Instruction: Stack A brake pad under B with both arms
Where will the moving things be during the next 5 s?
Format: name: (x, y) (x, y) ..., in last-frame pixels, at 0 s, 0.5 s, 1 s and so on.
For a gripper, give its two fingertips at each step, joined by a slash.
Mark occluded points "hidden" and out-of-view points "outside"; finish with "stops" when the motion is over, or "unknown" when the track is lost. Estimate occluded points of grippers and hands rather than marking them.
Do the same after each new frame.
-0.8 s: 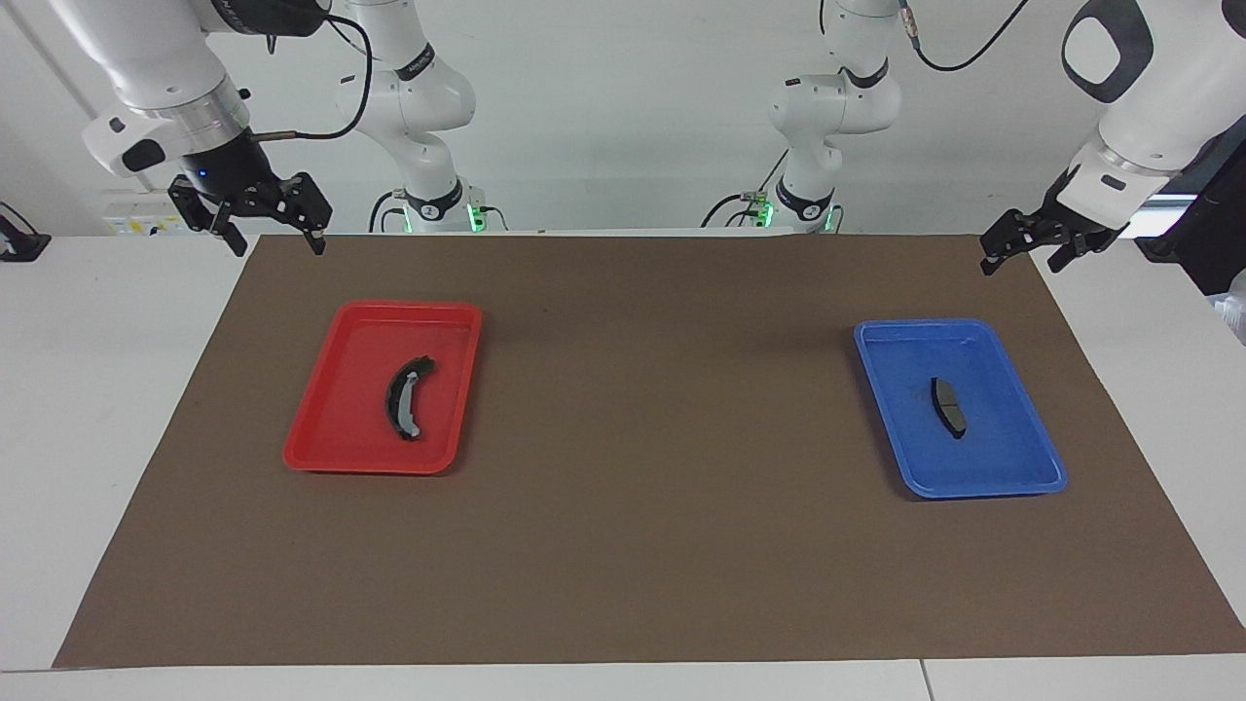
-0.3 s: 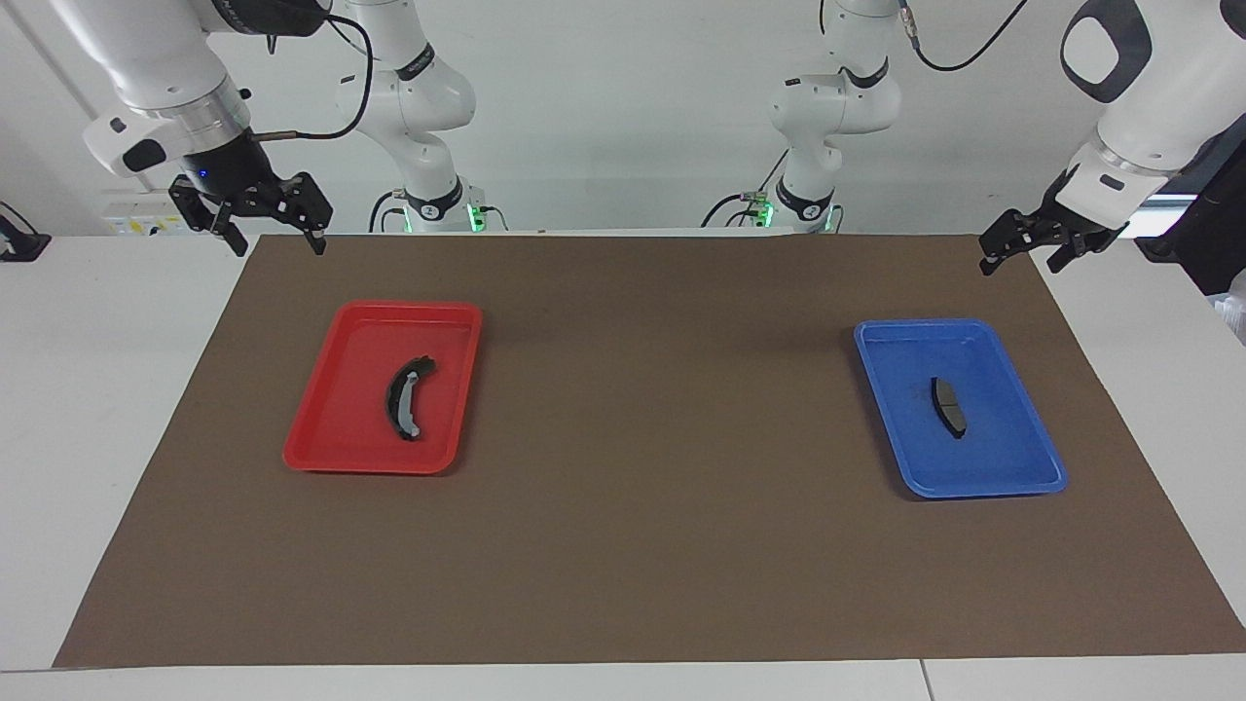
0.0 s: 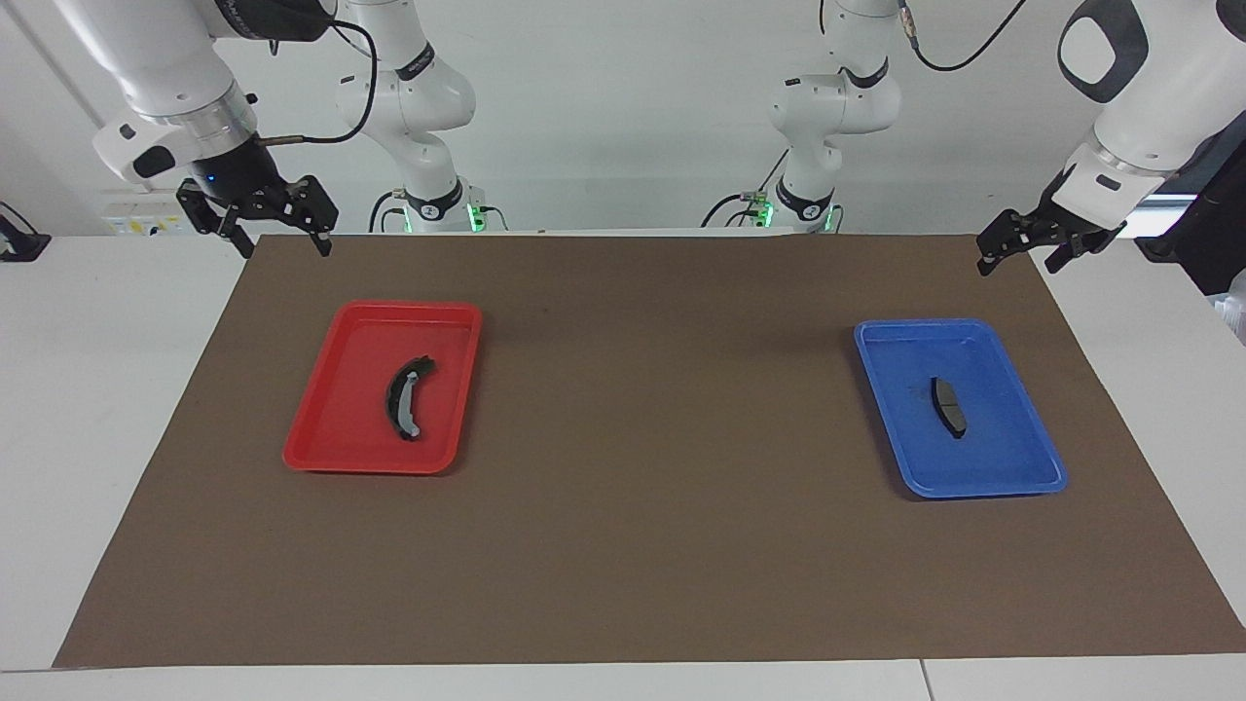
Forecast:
curved black and grey brake shoe: (407, 397) (407, 397) (407, 397) (407, 397) (407, 397) (397, 396) (363, 356) (355, 342) (355, 344) (357, 347) (416, 353)
small dark brake pad: (948, 407) (948, 407) (948, 407) (948, 407) (948, 407) (951, 409) (957, 395) (843, 388) (767, 400) (704, 414) (699, 417)
robot's left gripper: (991, 268)/(1054, 265) (989, 305)/(1052, 301) (957, 367)/(1016, 365) (950, 405)/(1003, 403) (936, 405)/(985, 403) (942, 407)/(969, 406) (953, 391)/(975, 391) (836, 382)/(858, 381) (725, 399)/(746, 398) (691, 412)/(712, 412) (667, 407)/(715, 407)
robot's right gripper: (250, 252)/(322, 251) (298, 309)/(364, 305) (359, 385)/(414, 381) (372, 398)/(419, 395) (380, 400)/(416, 397) (383, 394)/(407, 392) (348, 346)/(375, 344) (339, 327)/(367, 325) (340, 331)/(369, 329) (341, 334)/(370, 332) (347, 339)/(375, 336)

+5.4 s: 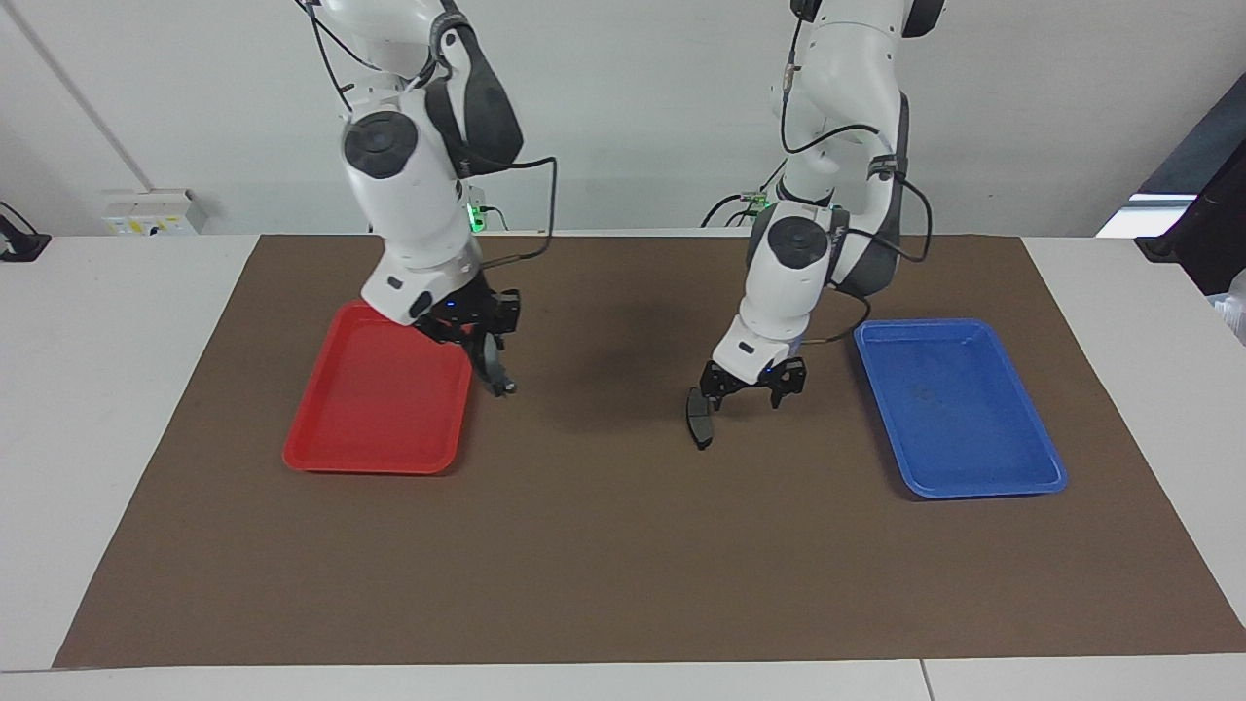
curved black and grey brake shoe: (491, 358) (612, 383) (695, 412) stops
robot's left gripper: (720, 407)/(774, 404) (864, 369)/(922, 369) (948, 307)/(1010, 304) (989, 279)/(1054, 278) stops
robot's right gripper: (474, 352)/(501, 347) (627, 387)/(652, 385) (678, 410)/(702, 409) (669, 414)/(692, 412) (671, 415)/(694, 412) (676, 416)/(699, 413) (674, 415)/(704, 411) (627, 400)/(684, 395) (368, 311)/(437, 316) (217, 243)/(283, 247) (214, 242)/(282, 245)

